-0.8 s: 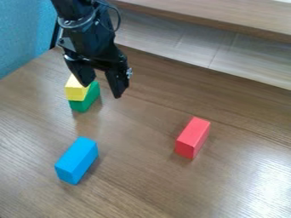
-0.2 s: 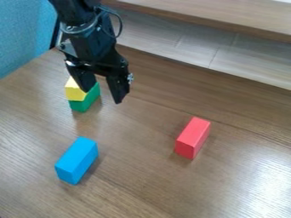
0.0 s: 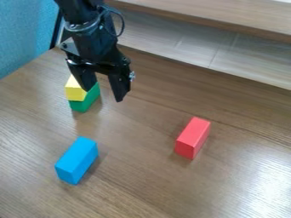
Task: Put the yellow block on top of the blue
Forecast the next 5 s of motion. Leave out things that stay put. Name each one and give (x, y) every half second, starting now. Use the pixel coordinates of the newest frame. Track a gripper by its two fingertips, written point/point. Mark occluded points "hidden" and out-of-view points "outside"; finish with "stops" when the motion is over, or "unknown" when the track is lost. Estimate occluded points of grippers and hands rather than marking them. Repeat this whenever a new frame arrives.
yellow block: (78, 84) (78, 84) (78, 84) (78, 84) (78, 84) (78, 84) (78, 84) (79, 85) (77, 90) (81, 113) (84, 129)
black robot gripper: (87, 91)/(119, 102) (73, 78)/(105, 84) (55, 73)/(89, 75) (39, 82)/(73, 79) (48, 85)/(81, 81) (60, 86)/(92, 82) (64, 89)/(92, 86) (67, 91)/(92, 89) (63, 94)/(90, 95) (65, 115)/(93, 121) (66, 130)/(95, 139)

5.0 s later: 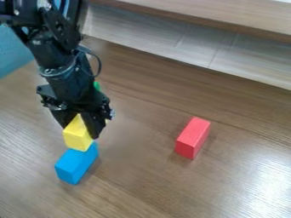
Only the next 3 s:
yellow block: (84, 129) (77, 135) (70, 141) (69, 147) stops
black robot gripper: (66, 130)/(95, 139) (59, 136)/(88, 145) (52, 142)/(80, 152) (50, 148)/(78, 158) (53, 138)/(85, 147) (55, 119)/(91, 126) (51, 95)/(87, 98)

